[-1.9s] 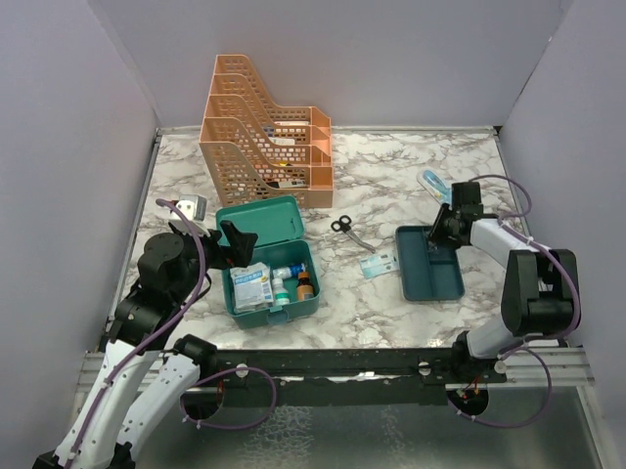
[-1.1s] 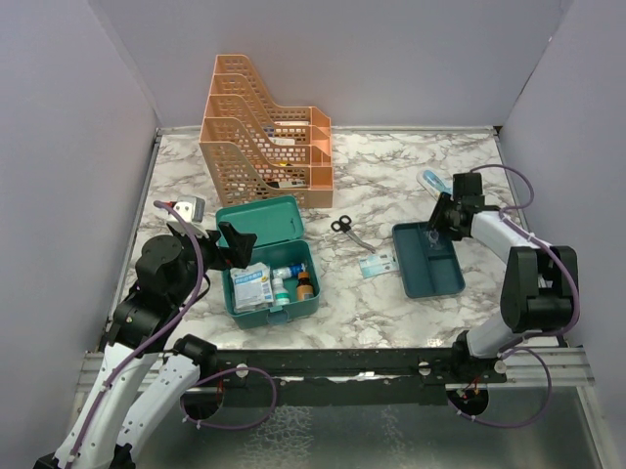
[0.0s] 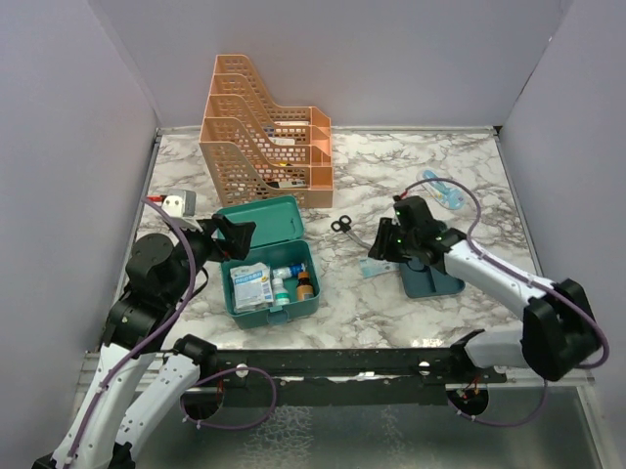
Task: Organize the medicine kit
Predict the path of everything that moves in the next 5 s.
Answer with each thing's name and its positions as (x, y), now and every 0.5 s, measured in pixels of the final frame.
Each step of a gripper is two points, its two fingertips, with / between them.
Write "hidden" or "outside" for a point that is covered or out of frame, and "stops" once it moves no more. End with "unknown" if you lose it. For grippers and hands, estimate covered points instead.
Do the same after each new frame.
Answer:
dark teal divided tray: (428, 260) (428, 260) (428, 260) (428, 260) (428, 260) (428, 260) (428, 260) (428, 260) (429, 259) (420, 256) (405, 248)
small light blue packet: (379, 264) (379, 266) (378, 275) (373, 282) (373, 282) (375, 283) (379, 284) (380, 284) (380, 284) (374, 286) (365, 286)
clear tape roll: hidden hidden (433, 234) (433, 234) hidden hidden hidden hidden hidden hidden (420, 236)
robot's left gripper: (220, 219)/(253, 222) (228, 219)/(259, 222) (228, 219)/(259, 222) (228, 219)/(259, 222) (228, 220)/(259, 223) (226, 221)/(258, 224) (225, 233)/(256, 237) (225, 247)/(255, 251) stops
robot's right gripper: (371, 253)/(382, 255) (349, 264)/(361, 264) (357, 280)/(368, 280) (375, 270)/(386, 273) (370, 267)/(380, 271) (375, 272)/(377, 272) (389, 252)/(391, 252) (387, 269)/(404, 275) (392, 265)/(411, 272) (390, 261)/(398, 263) (369, 231)/(376, 234)

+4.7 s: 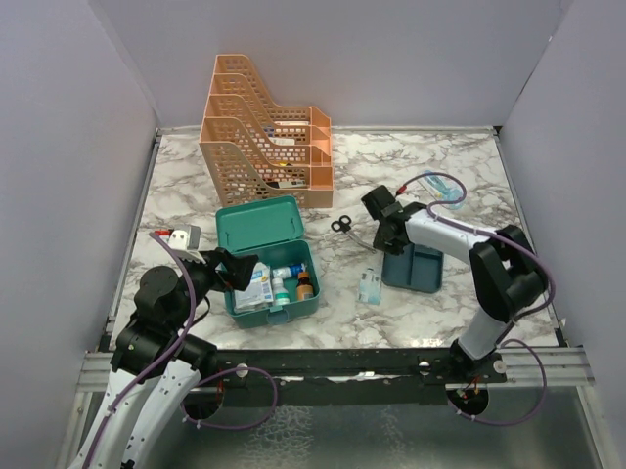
dark teal divided tray: (415, 254) (400, 245) stops
small light blue packet: (370, 286) (362, 285) (362, 285) (362, 285) (358, 278) (359, 268) (388, 262) (402, 263) (401, 266) stops
robot's left gripper: (226, 251)/(256, 255) (226, 251)/(256, 255) (226, 251)/(256, 255) (215, 249)/(246, 251) stops
robot's right gripper: (383, 248)/(389, 250) (368, 227)/(379, 232) (358, 261)/(371, 260) (358, 284)/(369, 281) (359, 283)/(361, 283) (357, 261)/(359, 262) (393, 259)/(394, 260) (406, 259)/(407, 261) (401, 265)/(403, 266) (398, 260)/(405, 266) (401, 253)/(411, 259)

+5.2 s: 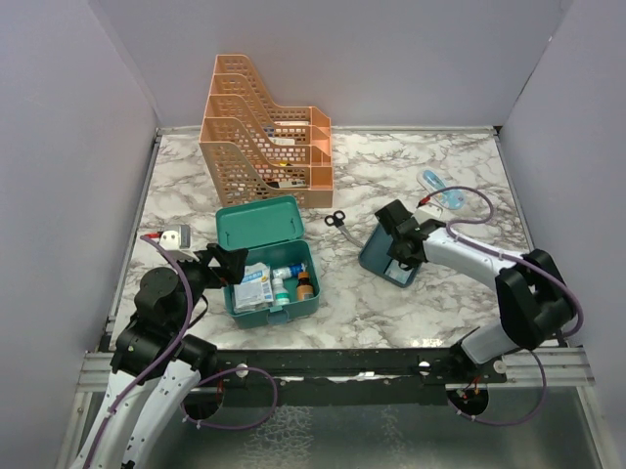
black-handled scissors: (342, 228) (342, 228) (342, 228) (342, 228) (342, 229) (340, 232) (338, 234) (338, 233) (341, 230) (353, 227) (383, 233)
robot's right gripper: (399, 253)/(408, 257) (396, 255)/(404, 260) (376, 229)/(386, 231) (336, 224)/(349, 221) (336, 236)/(348, 231) (332, 247)/(342, 243) (335, 244)/(342, 243) (338, 245)/(342, 244) (343, 249)/(346, 248) (348, 233)/(352, 232) (379, 230)/(383, 231)

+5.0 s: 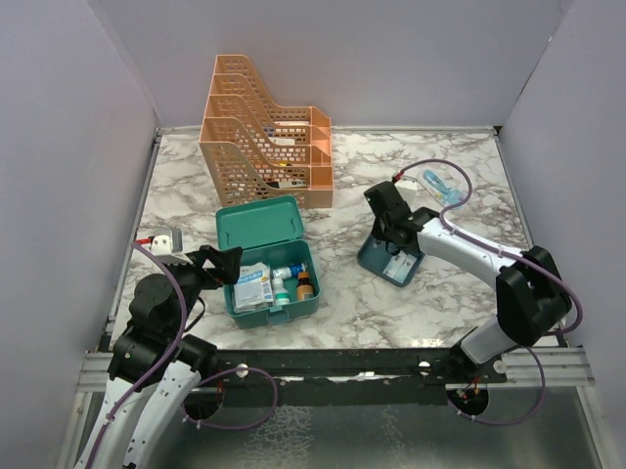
dark teal divided tray: (397, 246) (397, 246) (397, 246) (397, 246) (397, 246) (397, 245) (397, 243) (399, 237) (396, 231) (384, 224) (368, 214)
small light blue packet: (400, 266) (400, 266) (400, 266) (400, 266) (400, 266) (401, 265) (405, 262) (410, 257) (411, 252) (405, 240) (396, 223)
black-handled scissors: (382, 233) (384, 237) (383, 240) (383, 241) (383, 241) (383, 242) (383, 242) (385, 238) (380, 235) (370, 232) (361, 228)
teal medicine box with hinged lid: (268, 263) (268, 263) (268, 263) (268, 263) (268, 263) (268, 263) (268, 263) (277, 261) (295, 260) (303, 260) (303, 260)
robot's left gripper: (208, 249)/(239, 247) (208, 249)/(239, 247) (208, 249)/(239, 247) (208, 249)/(239, 246) (210, 249)/(241, 246) (211, 250)/(242, 246) (217, 272)/(247, 258) (228, 267)/(242, 262) (254, 260)/(265, 260) (256, 252)/(282, 253) (218, 219)/(249, 216)
robot's right gripper: (379, 229)/(382, 230) (382, 239)/(386, 240) (379, 247)/(382, 248) (379, 240)/(388, 242) (391, 248)/(397, 250) (392, 251)/(396, 252) (396, 251)/(398, 252) (398, 245)/(400, 245) (399, 239)/(400, 239) (384, 232)/(386, 231) (372, 219)/(374, 218)

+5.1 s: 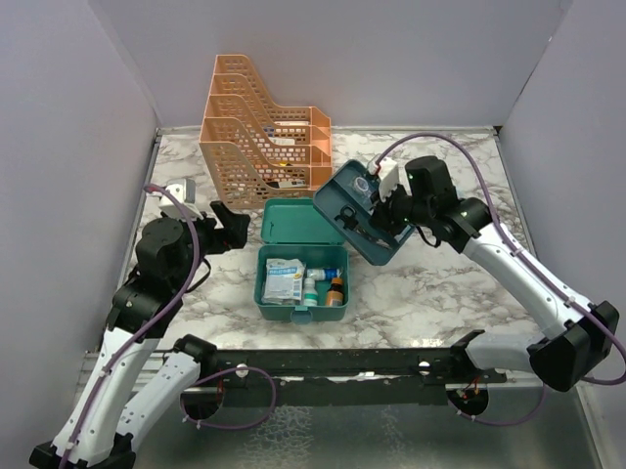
dark teal divided tray: (365, 212) (337, 240) (309, 262) (300, 267) (301, 273) stops
small light blue packet: (394, 219) hidden hidden (325, 257) (325, 261) stops
black-handled scissors: (359, 227) (338, 254) (317, 276) (309, 283) (310, 287) stops
clear tape roll: (362, 186) (327, 215) (292, 239) (282, 250) (282, 255) (283, 257) stops
robot's left gripper: (217, 218)/(247, 215) (201, 215)/(233, 209) (187, 217)/(221, 209) (185, 219)/(218, 210) (185, 219)/(218, 210) (185, 219)/(218, 210) (186, 219)/(219, 211) (199, 224)/(231, 218) (226, 247)/(260, 244) (237, 263)/(261, 258) (242, 265)/(259, 261)
robot's right gripper: (369, 222)/(370, 220) (344, 252)/(345, 250) (316, 266)/(316, 265) (310, 270)/(310, 268) (311, 275)/(311, 274) (311, 278)/(311, 276) (308, 280)/(309, 272) (304, 251)/(310, 235) (338, 216)/(356, 214) (339, 209)/(353, 216) (333, 214)/(339, 218)

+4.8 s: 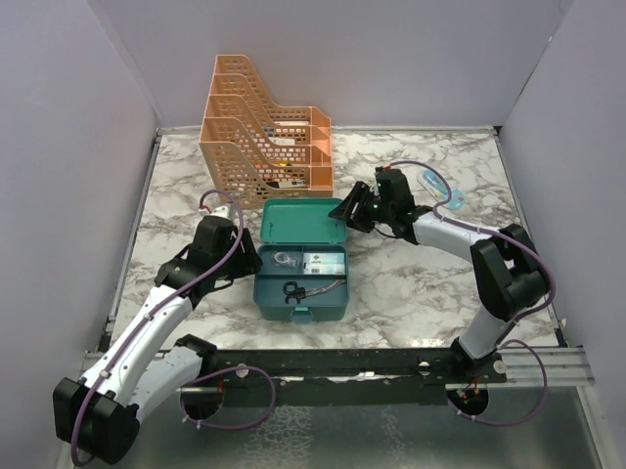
dark teal divided tray: (301, 276) (301, 278) (301, 278) (307, 272) (312, 267) stops
small light blue packet: (325, 264) (324, 266) (324, 266) (328, 260) (332, 254) stops
black-handled scissors: (311, 290) (311, 293) (311, 294) (317, 287) (321, 281) stops
teal medicine box with hinged lid: (303, 260) (302, 256) (302, 252) (307, 246) (311, 241) (310, 242) (310, 246) (310, 248) (310, 251) (310, 255) (310, 257)
robot's left gripper: (241, 265)/(259, 261) (243, 263)/(259, 260) (249, 258)/(262, 256) (260, 252)/(273, 249) (256, 246)/(279, 241) (243, 220)/(272, 216) (250, 181)/(280, 191) (268, 168)/(288, 195) (283, 195)/(288, 209) (281, 202)/(285, 214) (282, 209)/(287, 225)
robot's right gripper: (330, 214)/(341, 222) (338, 219)/(342, 221) (341, 207)/(344, 208) (347, 196)/(351, 196) (349, 194)/(352, 193) (349, 194)/(352, 192) (350, 200)/(354, 197) (349, 202)/(352, 198) (348, 204)/(353, 197) (355, 215)/(366, 198) (367, 214)/(379, 202)

